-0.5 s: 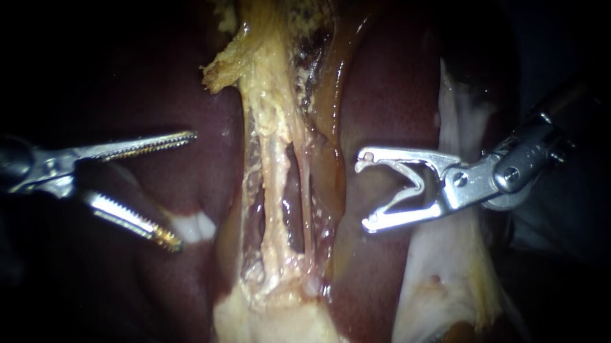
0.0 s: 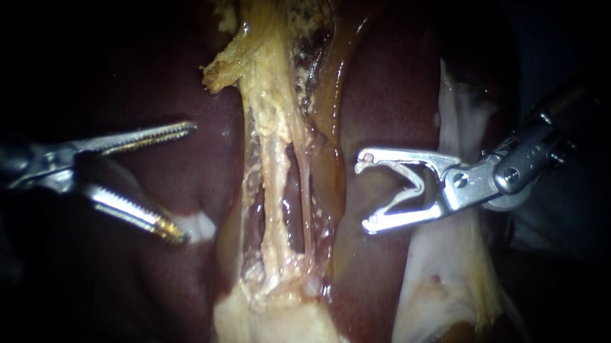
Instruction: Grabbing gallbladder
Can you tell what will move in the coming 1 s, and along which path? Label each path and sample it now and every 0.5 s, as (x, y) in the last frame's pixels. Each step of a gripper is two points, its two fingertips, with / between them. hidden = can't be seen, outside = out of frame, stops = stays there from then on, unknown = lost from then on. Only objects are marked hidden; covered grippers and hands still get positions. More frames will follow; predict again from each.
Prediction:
left gripper: (196, 126)/(185, 239) (168, 37)/(191, 131) (205, 25)/(233, 95)

